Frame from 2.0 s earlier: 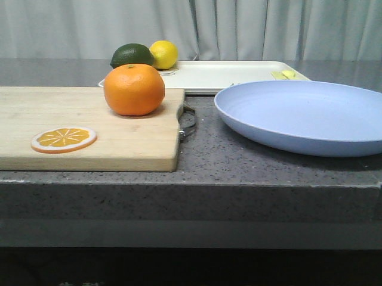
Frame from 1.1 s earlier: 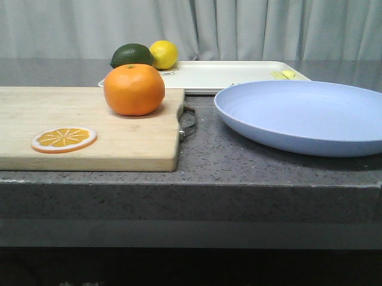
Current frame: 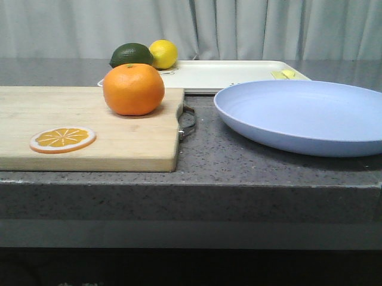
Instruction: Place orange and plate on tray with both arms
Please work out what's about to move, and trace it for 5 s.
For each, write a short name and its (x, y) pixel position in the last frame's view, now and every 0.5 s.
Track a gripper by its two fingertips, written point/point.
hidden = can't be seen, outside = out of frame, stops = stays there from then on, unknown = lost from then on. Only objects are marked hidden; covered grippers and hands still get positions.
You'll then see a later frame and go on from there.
whole orange: (134, 89) (134, 89) (134, 89) (134, 89) (134, 89) (134, 89) (136, 83) (153, 53) (242, 57) (295, 87) (296, 99)
robot's left gripper: outside outside outside outside outside (123, 35)/(165, 36) (123, 92)/(163, 99) (129, 85)/(162, 90) (251, 36)/(291, 38) (289, 93)/(332, 103) (288, 81)/(336, 92)

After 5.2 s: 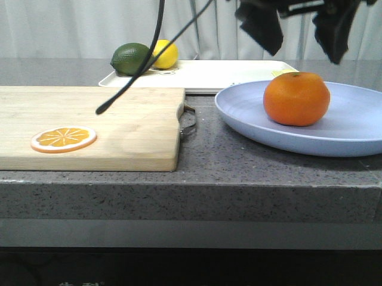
whole orange: (297, 99) (297, 99) (297, 99) (297, 99) (297, 99) (297, 99) (297, 99) (297, 99) (297, 99) (294, 99) (280, 71)
light blue plate: (313, 117) (313, 117) (313, 117) (313, 117) (313, 117) (313, 117) (313, 117) (313, 117) (313, 117) (311, 118) (300, 89)
robot's left gripper: (294, 47)/(338, 53) (302, 51)/(303, 51) (286, 35)/(286, 35) outside outside outside outside outside stops
robot's right gripper: outside outside outside outside outside outside outside outside outside outside (381, 86)/outside

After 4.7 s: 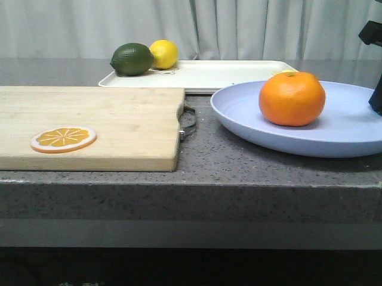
whole orange: (292, 99) (272, 53) (247, 25) (211, 42) (194, 59) stops
light blue plate: (309, 118) (295, 70) (267, 40) (227, 53) (209, 68) stops
robot's right gripper: outside (379, 62)/outside (338, 25)/(341, 27) (280, 51)/(283, 53) (271, 60)/(273, 61) (270, 39)/(280, 46) (292, 6)/(292, 6) outside outside outside outside

